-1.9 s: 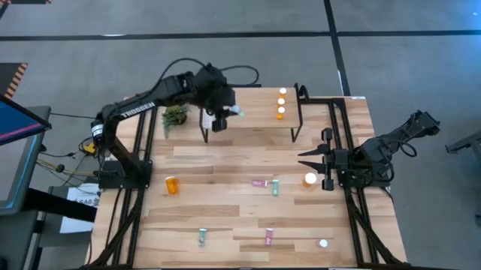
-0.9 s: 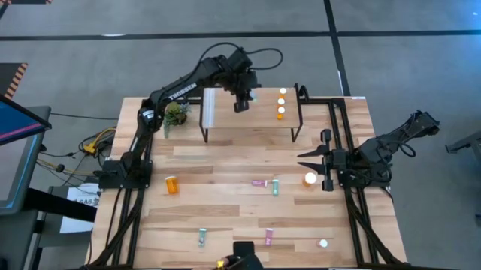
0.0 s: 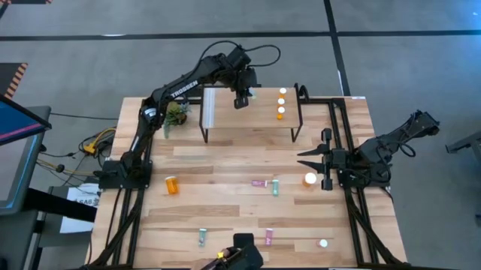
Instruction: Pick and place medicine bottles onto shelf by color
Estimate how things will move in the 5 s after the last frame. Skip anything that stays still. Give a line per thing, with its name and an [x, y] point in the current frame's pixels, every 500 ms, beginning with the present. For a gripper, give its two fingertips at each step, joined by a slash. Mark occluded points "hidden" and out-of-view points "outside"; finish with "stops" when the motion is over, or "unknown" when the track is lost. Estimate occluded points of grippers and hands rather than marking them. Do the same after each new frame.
robot's left gripper: [250, 91]/[251, 96] [248, 93]/[248, 99] [249, 92]/[250, 97] [250, 92]/[250, 97] [250, 94]/[251, 99] [251, 94]/[251, 102] [242, 96]/[243, 104] [239, 89]/[239, 97] [244, 99]/[243, 106] [231, 108]/[231, 112] [215, 118]/[216, 122]
robot's right gripper: [298, 162]/[298, 155] [298, 162]/[298, 155] [298, 162]/[298, 155] [298, 162]/[298, 155] [298, 162]/[298, 155] [298, 162]/[298, 155] [297, 162]/[297, 156] [296, 162]/[297, 155] [291, 168]/[292, 162] [286, 180]/[287, 175] [278, 184]/[280, 180]

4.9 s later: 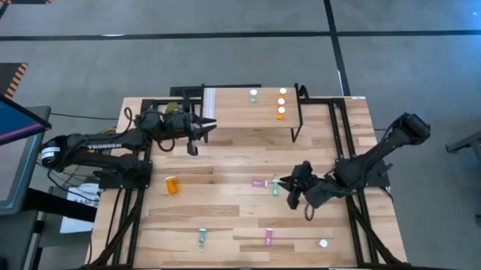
green medicine bottle with white cap: [275, 187] [275, 187] [275, 187] hidden hidden hidden hidden [258, 151] [258, 149] [259, 145] [259, 142]
robot's left gripper: [216, 120]/[216, 124] [219, 119]/[220, 123] [222, 125]/[222, 128] [223, 129]/[223, 133] [224, 135]/[224, 139] [225, 140]/[225, 144] [228, 142]/[228, 149] [243, 147]/[243, 157] [250, 136]/[251, 147] [250, 135]/[251, 145] [248, 128]/[250, 143]
robot's right gripper: [278, 183]/[280, 179] [276, 184]/[282, 179] [275, 187]/[282, 180] [273, 193]/[280, 185] [281, 193]/[285, 184] [283, 189]/[285, 185] [267, 173]/[269, 167] [258, 161]/[259, 155] [258, 155]/[260, 149] [258, 151]/[260, 145] [258, 148]/[260, 142]

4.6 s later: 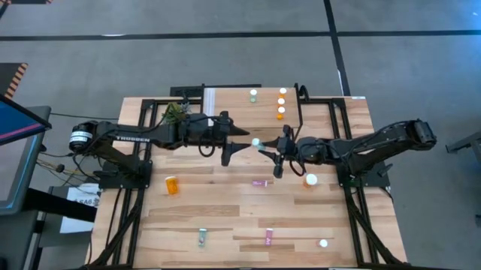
green medicine bottle with white cap: [259, 144] [259, 142] [259, 143] [259, 143] [259, 142] [259, 141] [251, 124] [251, 109] [252, 106] stops
robot's left gripper: [249, 133]/[250, 144] [249, 127]/[252, 142] [258, 128]/[261, 143] [256, 132]/[259, 145] [257, 134]/[258, 142] [257, 136]/[258, 141] [248, 119]/[251, 124] [249, 104]/[252, 109] [251, 101]/[253, 106] stops
robot's right gripper: [258, 151]/[260, 145] [258, 148]/[260, 142] [259, 149]/[261, 143] [259, 150]/[261, 144] [259, 150]/[261, 144] [260, 149]/[262, 142] [265, 147]/[270, 138] [278, 144]/[282, 137] [283, 145]/[286, 137] stops

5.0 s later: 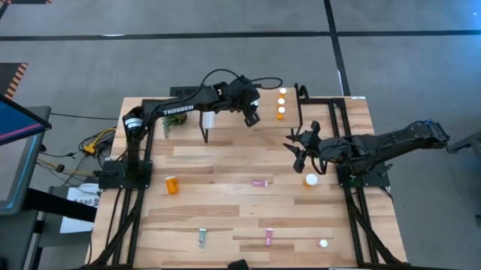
green medicine bottle with white cap: [202, 238] [202, 238] [202, 238] [202, 238] hidden hidden hidden hidden [202, 236] [201, 229] [204, 226]
robot's left gripper: [253, 102]/[256, 107] [253, 103]/[257, 110] [248, 99]/[253, 108] [239, 134]/[241, 144] [217, 196]/[217, 206] [198, 228]/[195, 238] [206, 241]/[201, 251] [206, 240]/[200, 249] [207, 226]/[202, 234] [205, 199]/[205, 208] [205, 222]/[209, 229]

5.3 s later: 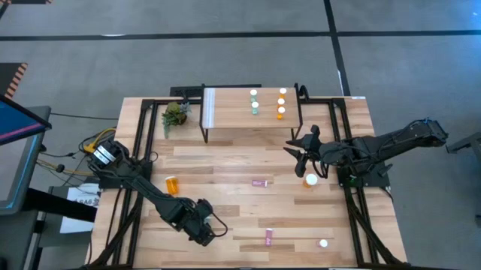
green medicine bottle with white cap: [205, 224] [205, 224] hidden hidden hidden [261, 179] [261, 173] [258, 173] [258, 171] stops
robot's left gripper: [203, 222]/[208, 229] [200, 221]/[205, 229] [201, 220]/[204, 225] [222, 201]/[223, 206] [253, 194]/[253, 200] [262, 175]/[262, 181] [265, 173]/[264, 179] [265, 173]/[264, 179] [264, 169]/[264, 175] stops
robot's right gripper: [283, 149]/[286, 143] [283, 149]/[286, 143] [283, 149]/[286, 143] [283, 149]/[286, 143] [282, 151]/[284, 144] [280, 164]/[280, 155] [268, 170]/[266, 158] [260, 174]/[258, 160] [260, 176]/[258, 162] [255, 171]/[254, 158] [254, 169]/[253, 160]

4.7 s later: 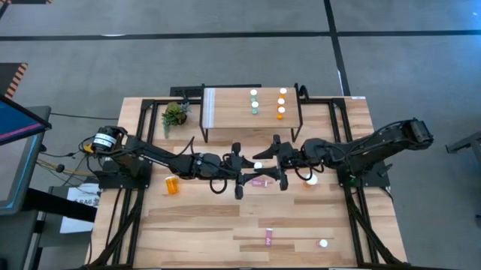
green medicine bottle with white cap: [258, 168] [258, 167] [257, 158] [256, 135] [252, 125] [254, 121] [257, 119] stops
robot's left gripper: [263, 168]/[263, 173] [262, 167]/[263, 172] [259, 162]/[261, 171] [249, 151]/[252, 163] [239, 150]/[243, 160] stops
robot's right gripper: [254, 170]/[253, 158] [254, 168]/[253, 161] [253, 162]/[253, 155] [252, 133]/[253, 127] [246, 126]/[248, 120] [250, 121]/[254, 116] [253, 118]/[257, 114] [250, 119]/[255, 115] [252, 116]/[256, 112] stops

